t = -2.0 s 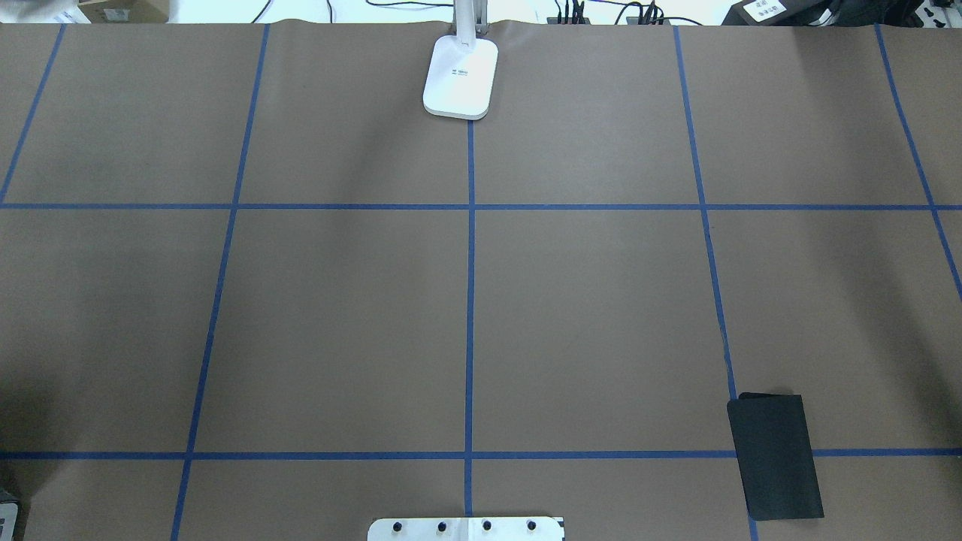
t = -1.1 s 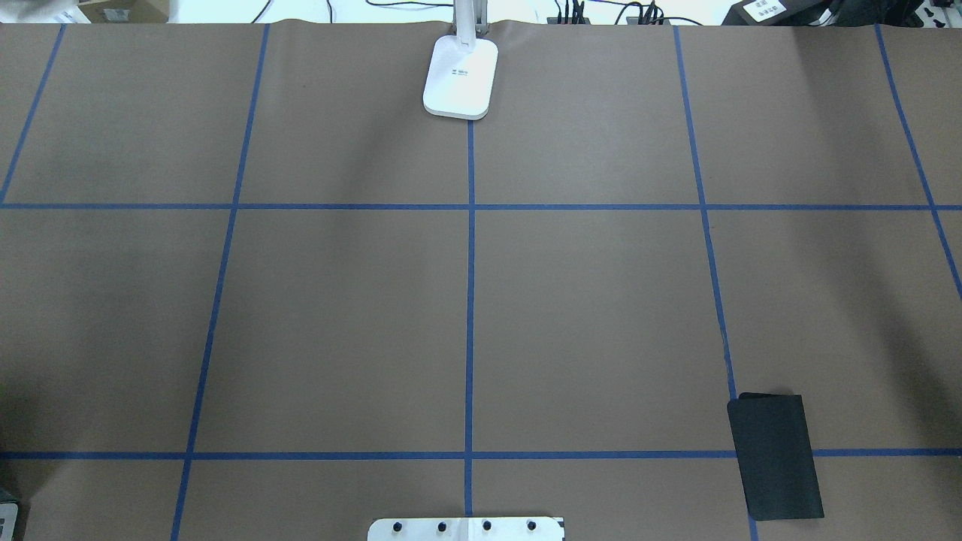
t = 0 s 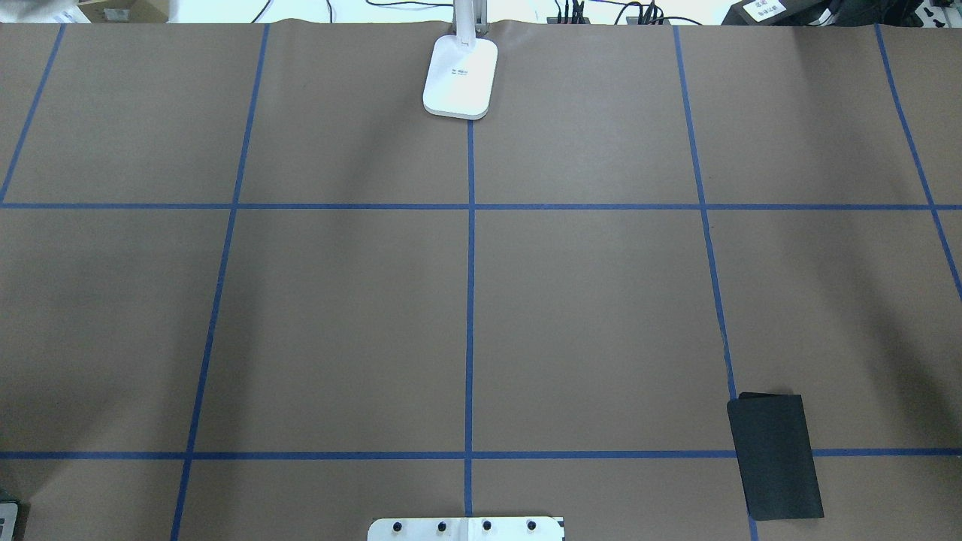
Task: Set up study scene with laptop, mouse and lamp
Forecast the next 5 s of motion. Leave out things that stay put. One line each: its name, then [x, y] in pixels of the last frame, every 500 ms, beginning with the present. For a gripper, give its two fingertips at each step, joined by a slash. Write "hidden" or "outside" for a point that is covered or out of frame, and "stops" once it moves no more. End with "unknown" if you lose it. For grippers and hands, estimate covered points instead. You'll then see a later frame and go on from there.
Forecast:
robot's right gripper: outside outside outside outside outside outside outside [959, 228]/outside stops

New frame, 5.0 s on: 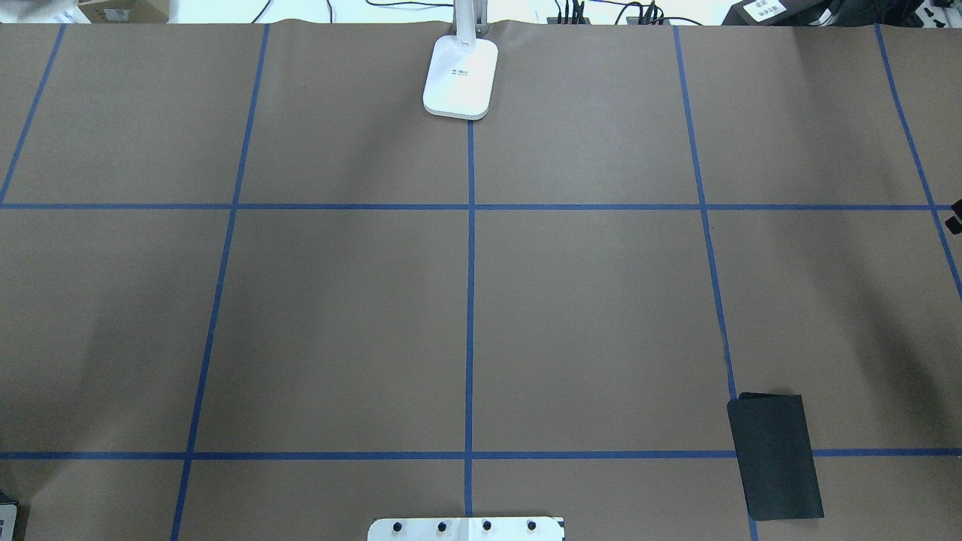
grey open laptop: [6, 517] [7, 516] [9, 515] [11, 505] [18, 453] [25, 389] [40, 320] [68, 240] [120, 208] [166, 201] [203, 203]
robot's left gripper: outside outside outside outside outside outside outside outside [44, 94]/[43, 97] [125, 98]/[123, 101] [183, 96]/[182, 99]
robot's right gripper: [953, 228]/outside [948, 231]/outside [943, 234]/outside [938, 234]/outside [935, 232]/outside [932, 230]/outside [926, 223]/outside [918, 211]/outside stops

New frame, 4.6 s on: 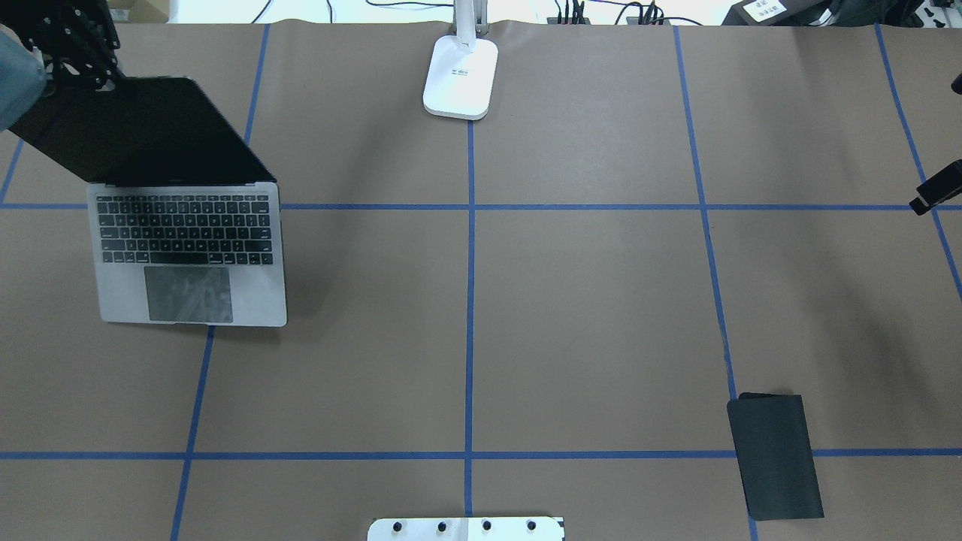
grey open laptop: [173, 200] [208, 203] [243, 207] [256, 199] [269, 208] [280, 210] [289, 208] [298, 206] [311, 191] stops
robot's left gripper: [132, 94]/[130, 97] [192, 99]/[191, 102] [241, 109]/[241, 112] [255, 101]/[254, 104] [271, 108]/[271, 111] [291, 128]/[291, 131] [291, 125]/[291, 128] [305, 115]/[304, 118] [323, 98]/[322, 101] [329, 92]/[328, 95] [328, 92]/[328, 97]

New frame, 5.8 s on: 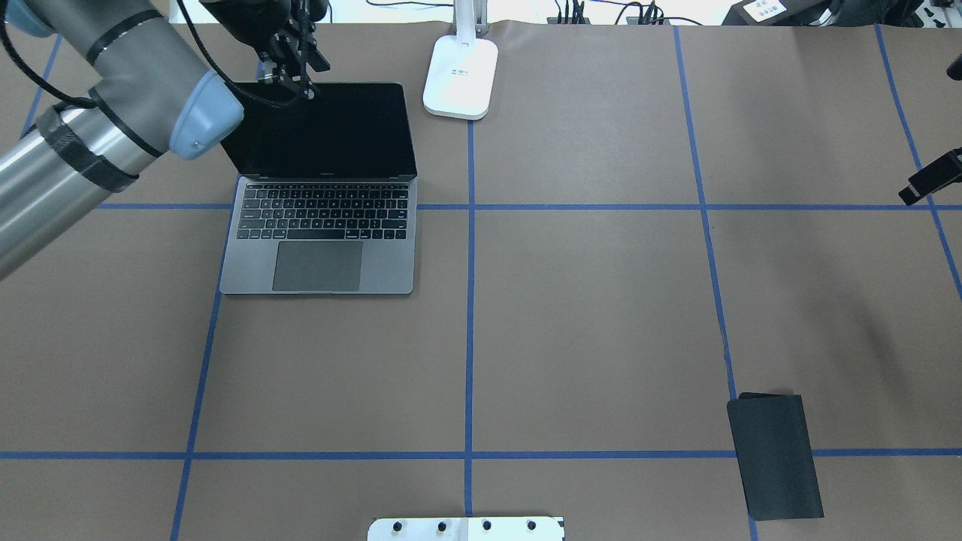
robot's left gripper: [322, 73]/[319, 102] [224, 79]/[226, 118] [90, 126]/[102, 166] [11, 176]/[39, 220] [2, 179]/[33, 225] outside/[30, 230] outside/[22, 239] outside/[16, 246] stops
robot's right gripper: [905, 199]/[956, 177] [841, 229]/[890, 212] [759, 304]/[809, 293] [814, 372]/[867, 368] [825, 399]/[872, 398] [790, 424]/[835, 421] [781, 440]/[823, 437] [785, 442]/[822, 440] [786, 441]/[821, 440] [783, 427]/[819, 428] [771, 406]/[808, 409]

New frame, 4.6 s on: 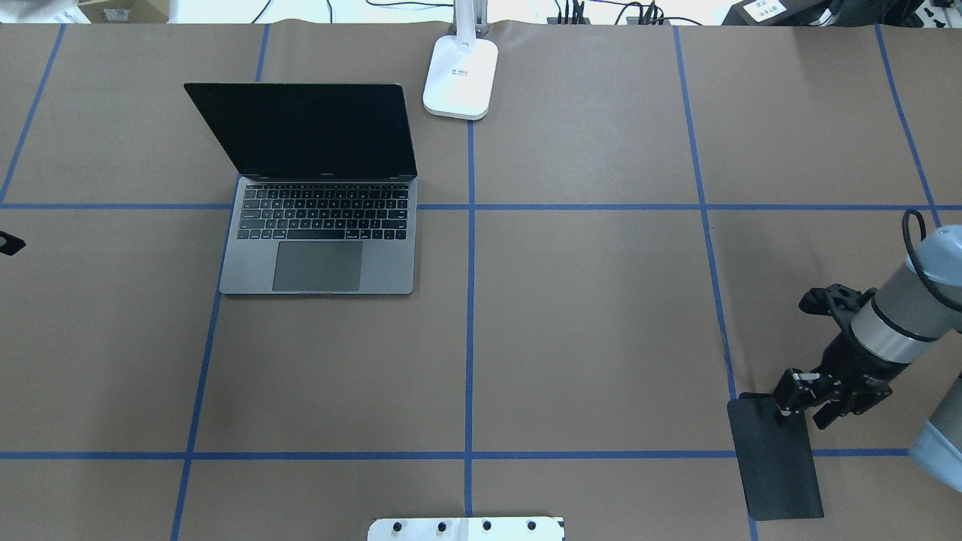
black mouse pad: [776, 457] [776, 457] [776, 457] [776, 457] [776, 457] [776, 457] [776, 457] [776, 457] [773, 457] [771, 444] [767, 397]
robot's right gripper: [780, 423]/[817, 424] [771, 405]/[808, 408] [772, 412]/[808, 413] [775, 419]/[803, 418] [777, 418]/[804, 418] [778, 417]/[810, 417] [776, 425]/[809, 425] [777, 430]/[809, 429] [786, 426]/[798, 426] [789, 418]/[792, 418] [784, 371]/[788, 371]

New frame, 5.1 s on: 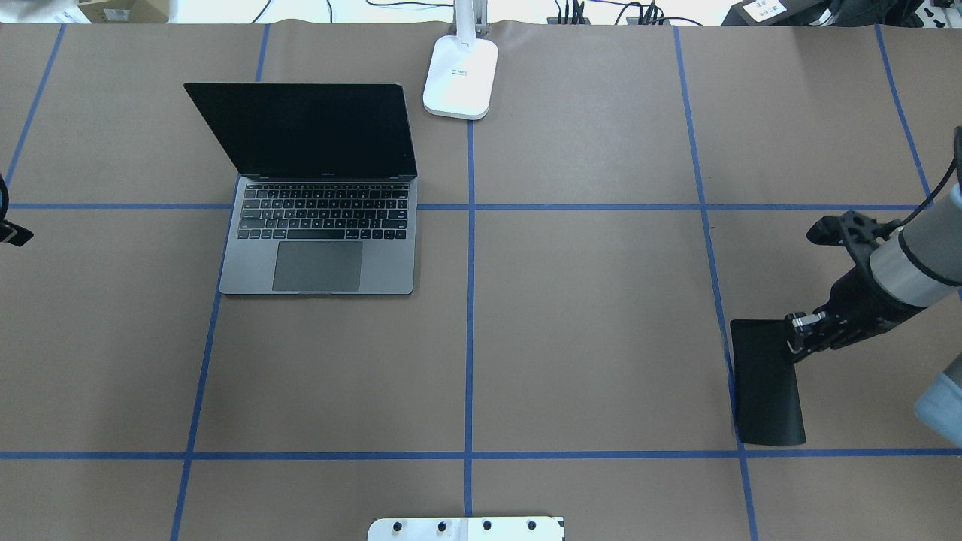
black mouse pad: [767, 382] [714, 292] [646, 257] [578, 227] [523, 202] [517, 186] [512, 195] [511, 233] stops
robot's left gripper: outside/[24, 239] outside/[1, 253] outside/[27, 347] outside/[67, 437] [27, 498]/[102, 490] [27, 507]/[101, 502] [29, 514]/[103, 511] [31, 517]/[104, 514] outside outside outside
robot's right gripper: [783, 355]/[786, 355] [730, 269]/[734, 269] [644, 225]/[649, 223] [558, 188]/[563, 187] [519, 169]/[523, 168] [521, 170]/[526, 169] [524, 170]/[533, 168] [513, 176]/[570, 158] [519, 178]/[579, 156] [541, 193]/[595, 166] [547, 203]/[598, 173]

